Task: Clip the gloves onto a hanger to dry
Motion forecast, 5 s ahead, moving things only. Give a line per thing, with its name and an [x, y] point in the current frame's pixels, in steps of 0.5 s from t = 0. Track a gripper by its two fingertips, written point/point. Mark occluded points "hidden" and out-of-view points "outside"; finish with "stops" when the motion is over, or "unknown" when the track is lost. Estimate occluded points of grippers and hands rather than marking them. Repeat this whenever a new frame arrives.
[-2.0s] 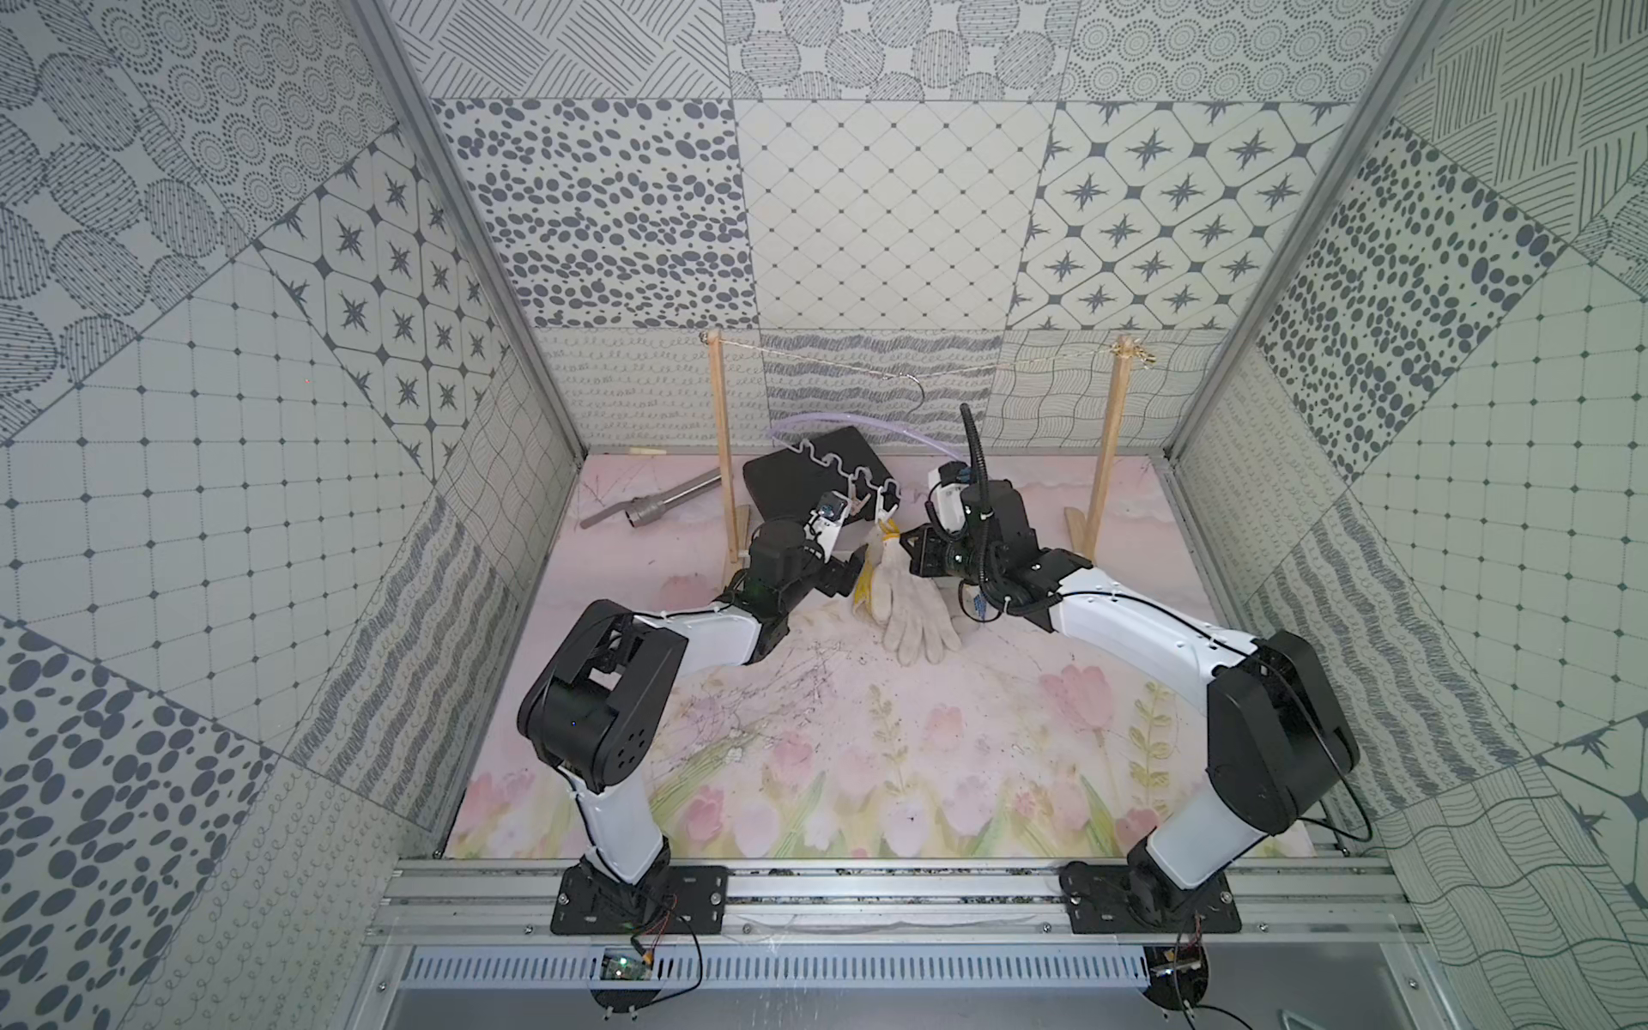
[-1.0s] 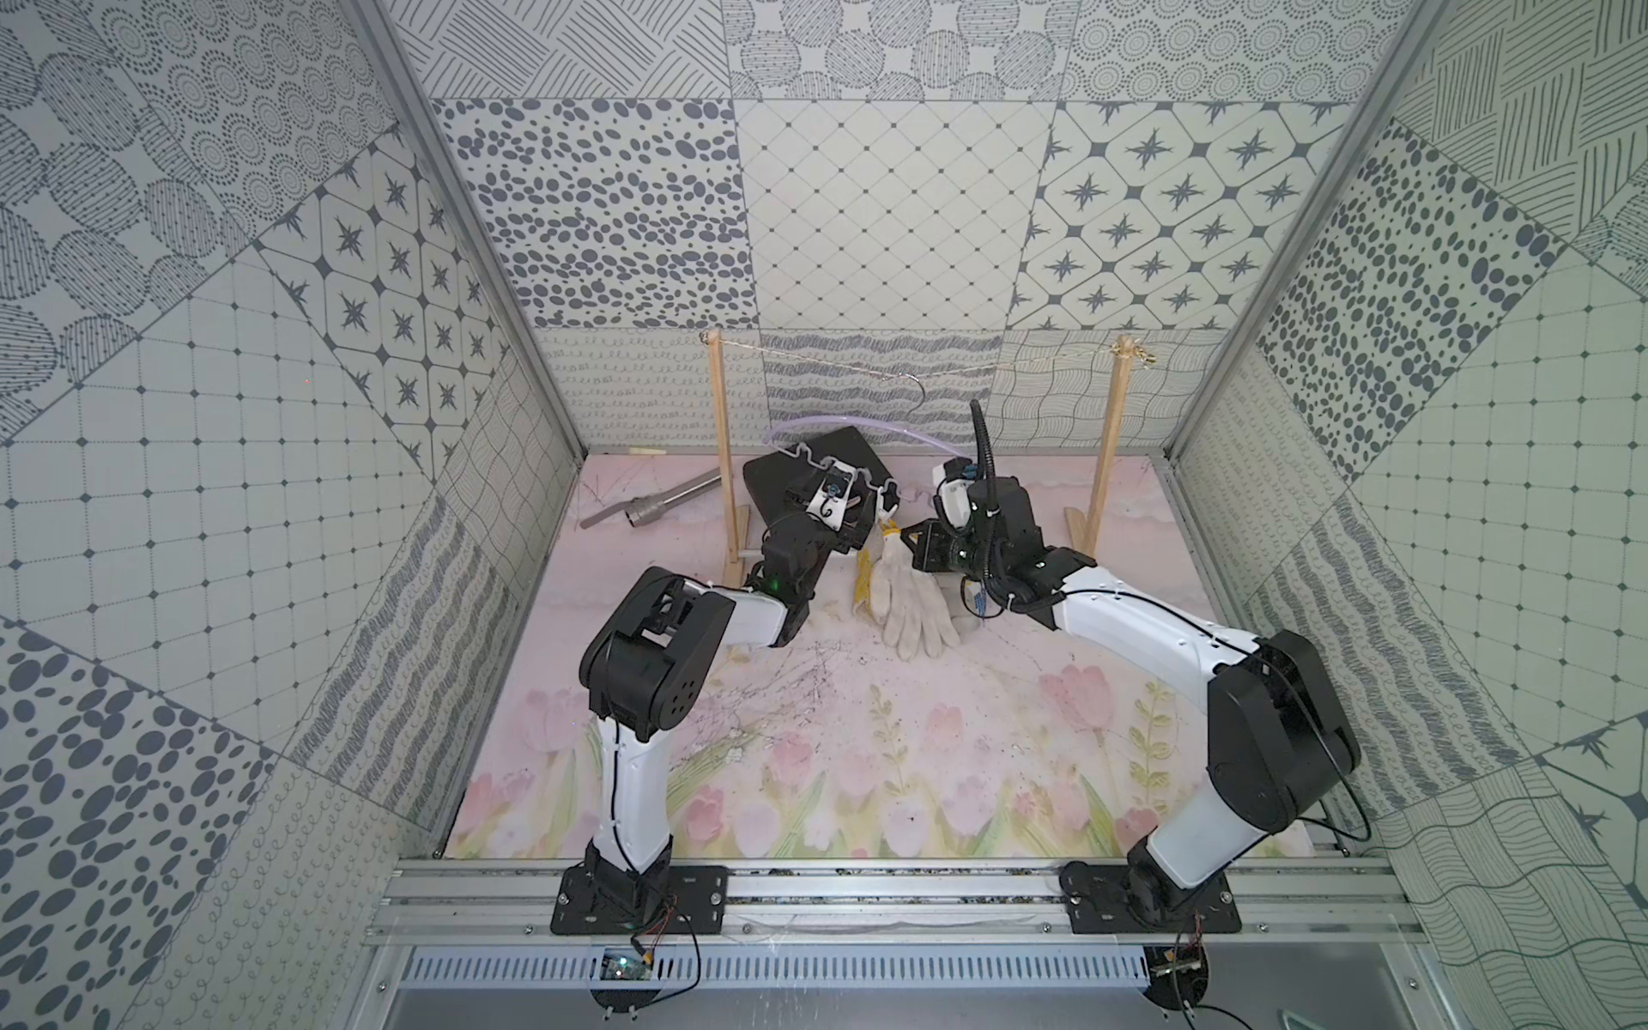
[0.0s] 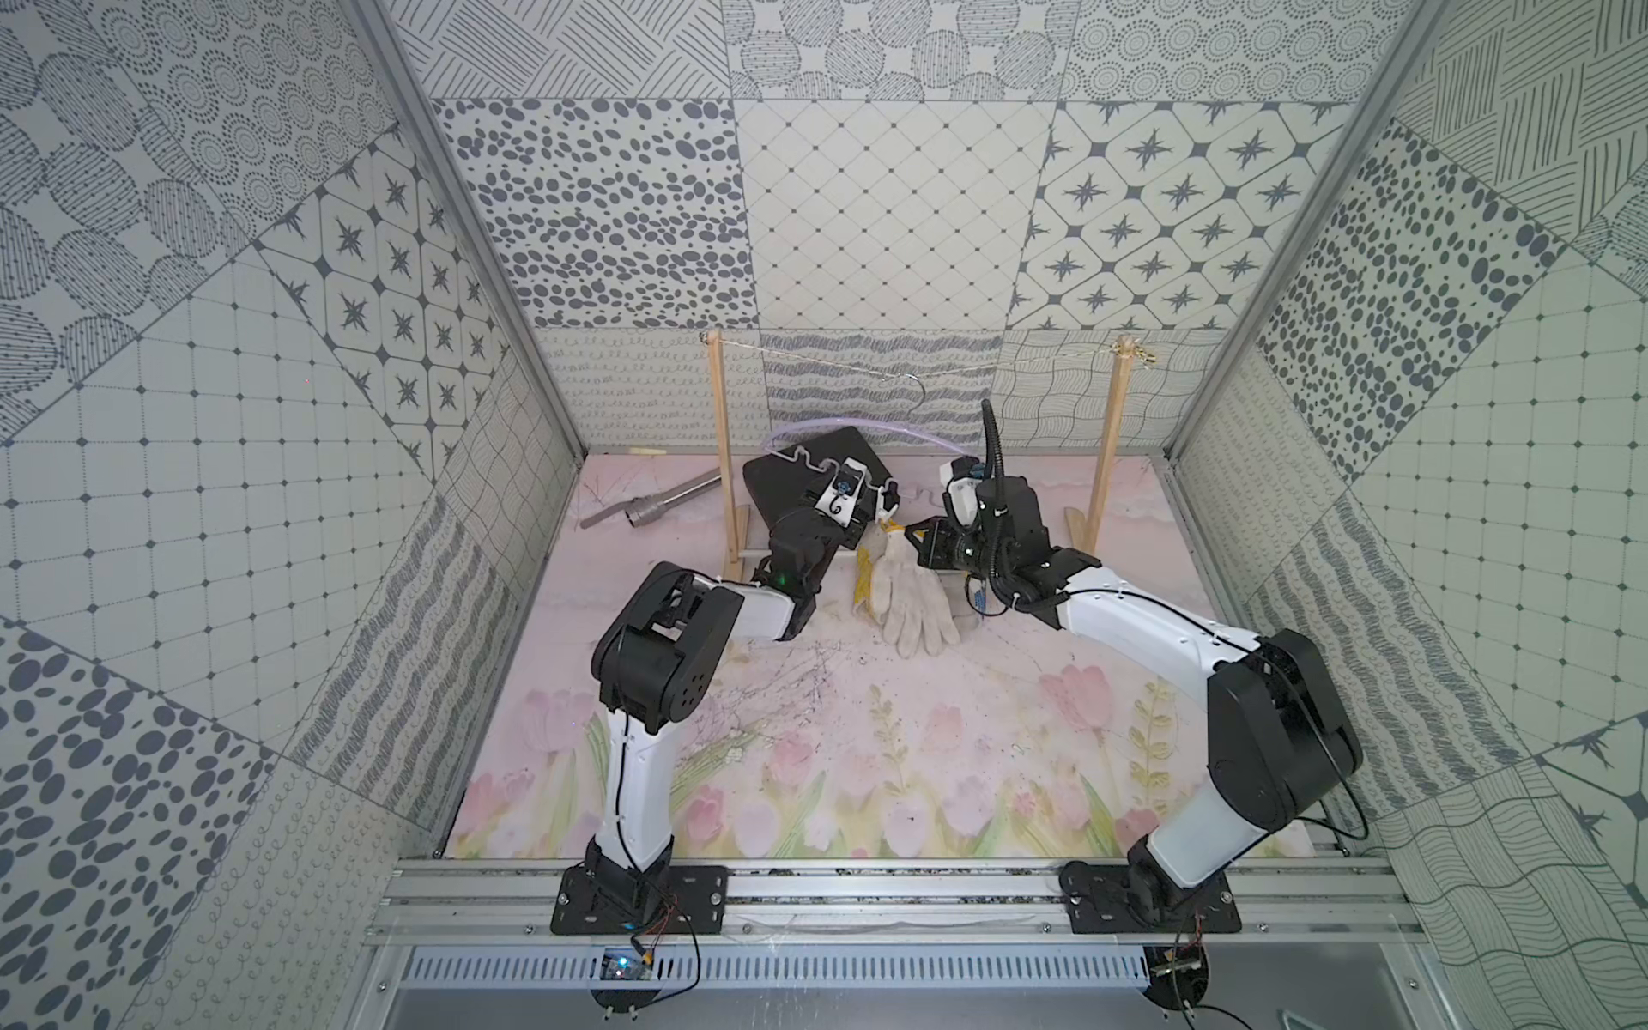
white glove with yellow cuff: [912, 590] [913, 590] [914, 594] [909, 612] [904, 635] [899, 634] [893, 623] [892, 615] stops
lilac clip hanger: [881, 463] [881, 463] [885, 463] [895, 471] [908, 478] [914, 481] [915, 482] [919, 482] stops
greyish glove with yellow cuff: [891, 577] [892, 577] [896, 579] [896, 587] [903, 597] [909, 600] [917, 601] [926, 605] [935, 609] stops
left gripper: [886, 492]/[881, 510] [884, 493]/[879, 513] [881, 499]/[876, 519] [885, 504]/[878, 527] [883, 512]/[876, 535] stops
right gripper: [904, 528]/[909, 541] [905, 528]/[911, 541] [906, 532]/[914, 545] [894, 557]/[902, 570] [886, 580]/[894, 593] [881, 572]/[889, 585] [877, 564]/[885, 575] [875, 556]/[882, 568] stops

